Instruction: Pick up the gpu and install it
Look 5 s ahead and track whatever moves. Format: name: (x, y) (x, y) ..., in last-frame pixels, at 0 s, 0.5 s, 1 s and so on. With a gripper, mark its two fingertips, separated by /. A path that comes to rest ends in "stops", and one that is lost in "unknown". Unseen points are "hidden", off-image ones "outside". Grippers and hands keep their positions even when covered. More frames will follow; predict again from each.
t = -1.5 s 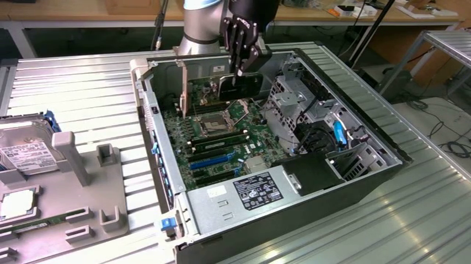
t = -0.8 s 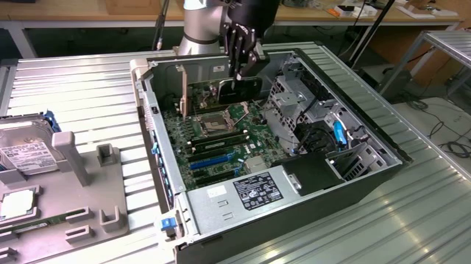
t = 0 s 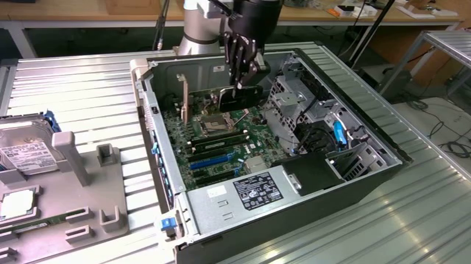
graphics card: (223, 103) (221, 108) (220, 113) (219, 115) (219, 117) (218, 119) (218, 122) (219, 125) stops
gripper: (233, 90)/(237, 95) (232, 96)/(236, 101) (230, 99)/(233, 104) (229, 101)/(233, 106) (229, 101)/(233, 107) (228, 105)/(231, 110) (228, 108)/(231, 113) (229, 112)/(232, 117) stops

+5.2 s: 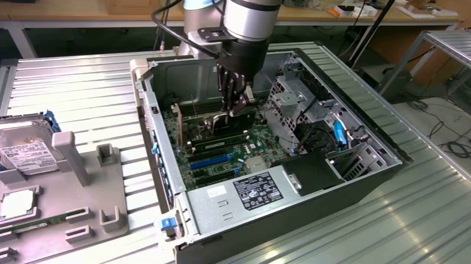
graphics card: (217, 128) (217, 131) (217, 133) (217, 136) (215, 139) (214, 141) (214, 144) (213, 145) stops
gripper: (226, 115)/(230, 121) (226, 118)/(230, 124) (227, 121)/(230, 127) (227, 124)/(230, 130) (225, 126)/(228, 132) (223, 128)/(226, 134) (223, 131)/(226, 137) (223, 133)/(227, 139) (221, 134)/(224, 140) stops

